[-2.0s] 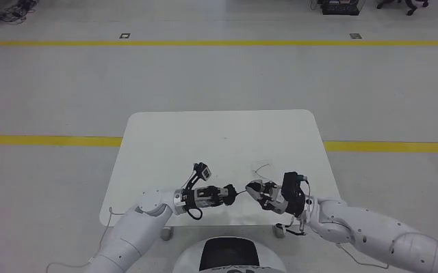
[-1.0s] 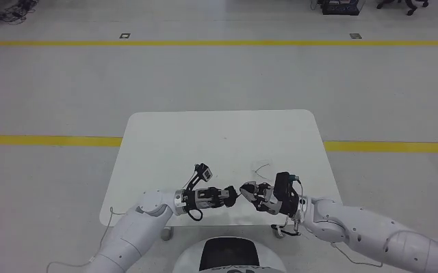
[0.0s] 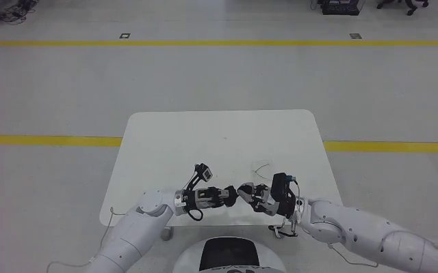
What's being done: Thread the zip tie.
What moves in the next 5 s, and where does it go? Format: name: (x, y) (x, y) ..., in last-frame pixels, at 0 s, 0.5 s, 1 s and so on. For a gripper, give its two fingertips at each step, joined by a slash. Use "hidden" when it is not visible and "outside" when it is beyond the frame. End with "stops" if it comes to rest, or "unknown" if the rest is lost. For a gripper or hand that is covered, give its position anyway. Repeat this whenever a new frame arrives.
black zip tie: (238, 192) (234, 186) (233, 182) (226, 177) (223, 175) (224, 175) (224, 175) (231, 176) (239, 177) (242, 176) (239, 173)
robot's left gripper: (237, 194)/(236, 194) (229, 189)/(229, 189) (228, 186)/(228, 186) (223, 181)/(223, 181) (213, 177)/(213, 177) (215, 179)/(215, 179) (220, 180)/(220, 180) (238, 187)/(238, 186) (240, 183)/(240, 183) (240, 182)/(240, 182) (237, 178)/(237, 178)
robot's right gripper: (237, 190)/(237, 189) (242, 208)/(253, 174) (243, 205)/(256, 172) (237, 193)/(249, 176) (238, 178)/(247, 176) (283, 176)/(264, 187) (276, 179)/(259, 188) (269, 178)/(251, 195) (274, 169)/(248, 192) (252, 175)/(240, 189) (249, 179)/(241, 188)

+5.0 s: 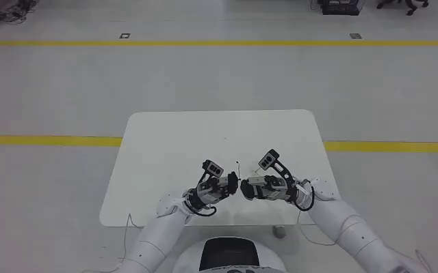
black zip tie: (239, 173) (241, 173) (244, 175) (242, 175) (241, 175) (242, 179) stops
robot's right gripper: (249, 179)/(241, 188) (247, 180)/(243, 185) (246, 180)/(243, 184) (246, 181)/(244, 184) (246, 184)/(245, 185) (246, 184)/(245, 184) (247, 183)/(246, 183) stops

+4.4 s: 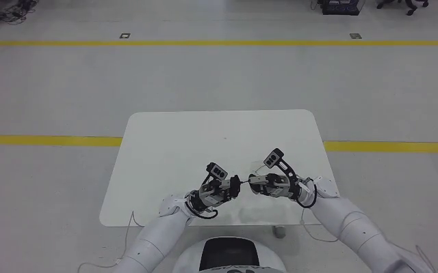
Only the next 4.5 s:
black zip tie: (244, 182) (244, 182) (244, 182) (244, 182) (243, 183) (243, 184) (243, 184) (243, 188) (240, 186) (234, 181)
robot's left gripper: (240, 182)/(239, 182) (240, 182)/(239, 182) (240, 182)/(239, 182) (240, 182)/(239, 182) (240, 182)/(239, 182) (240, 182)/(239, 182) (240, 182)/(239, 182) (240, 182)/(239, 182) (240, 181)/(239, 181) (229, 169)/(229, 169)
robot's right gripper: (248, 180)/(248, 180) (248, 180)/(248, 180) (248, 181)/(247, 181) (247, 181)/(246, 182) (245, 183)/(245, 183) (243, 185)/(243, 185) (243, 186)/(243, 186) (253, 180)/(253, 180) (267, 168)/(256, 182) (286, 156)/(264, 176)

